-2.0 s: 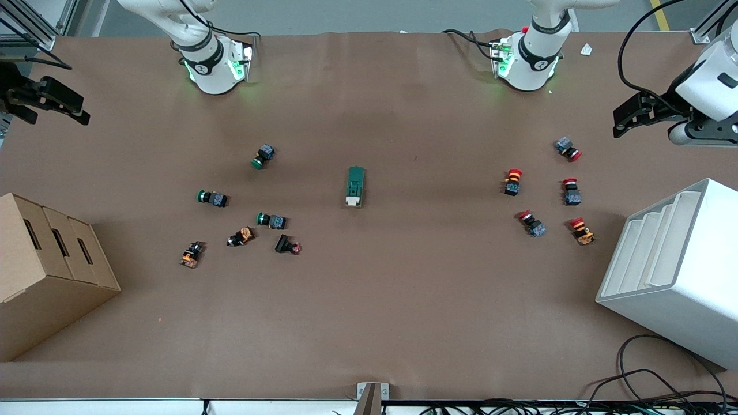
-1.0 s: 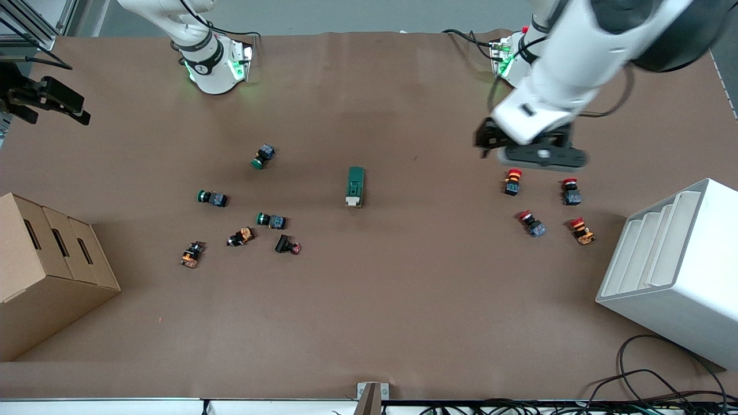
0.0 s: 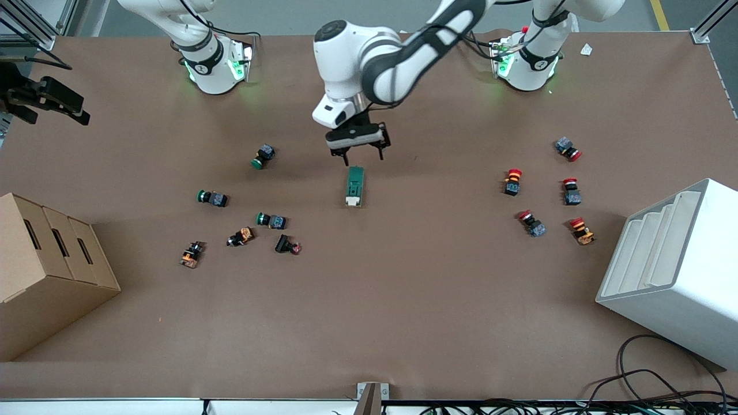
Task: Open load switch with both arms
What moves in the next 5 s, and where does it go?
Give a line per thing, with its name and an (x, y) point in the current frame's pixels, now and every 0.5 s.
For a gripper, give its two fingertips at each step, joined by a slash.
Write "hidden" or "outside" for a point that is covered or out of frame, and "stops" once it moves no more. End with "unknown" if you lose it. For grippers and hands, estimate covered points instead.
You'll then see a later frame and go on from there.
robot's left gripper: (348, 164)/(380, 158) (343, 168)/(371, 164) (338, 167)/(366, 166) (342, 171)/(370, 171) stops
robot's right gripper: (38, 120)/(87, 121) (37, 120)/(86, 121) (44, 128)/(92, 129) (69, 155)/(113, 156) (132, 163)/(171, 176) (178, 175)/(213, 192) (237, 186)/(263, 211) (299, 188)/(316, 216) (332, 185)/(344, 213) (341, 181)/(352, 208) (341, 171)/(353, 199)

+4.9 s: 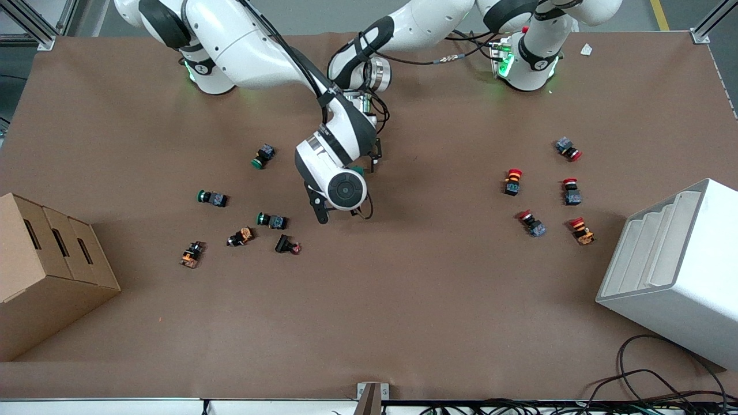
robot's left gripper: (344, 173)/(371, 173) (344, 173)/(371, 173) (344, 173)/(371, 173) (344, 173)/(371, 173) (344, 173)/(371, 173) (344, 174)/(372, 174) (337, 169)/(366, 165) (341, 180)/(374, 171) (384, 204)/(423, 192) (467, 219)/(514, 212) (575, 196)/(628, 196)
robot's right gripper: (342, 174)/(353, 201) (338, 160)/(350, 188) (340, 150)/(352, 178) (341, 141)/(353, 167) (341, 142)/(353, 168) (310, 166)/(329, 190) (224, 203)/(256, 220) (129, 220)/(169, 222) (92, 216)/(135, 216) (72, 212)/(117, 212) (67, 212)/(113, 212)

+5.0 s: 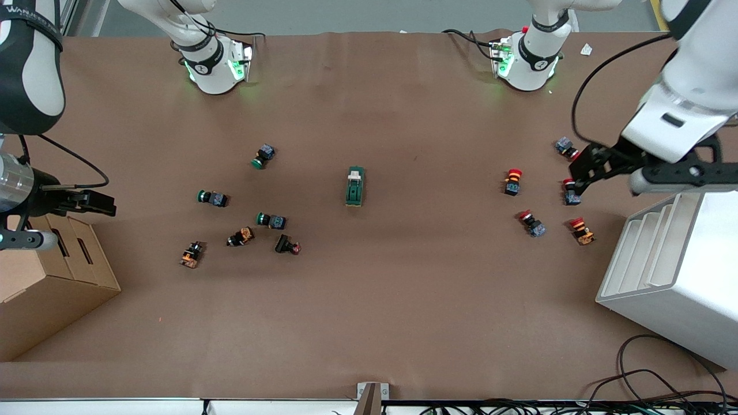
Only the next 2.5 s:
robot's left gripper: (577, 193)/(630, 193) (604, 151)/(656, 151) (604, 136)/(654, 136) (596, 131)/(646, 132) (596, 131)/(645, 132) (602, 129)/(653, 130)
robot's right gripper: (67, 212)/(113, 212) (65, 203)/(112, 202) (59, 177)/(106, 176) (52, 143)/(101, 143) (47, 133)/(97, 133) (40, 124)/(91, 124)

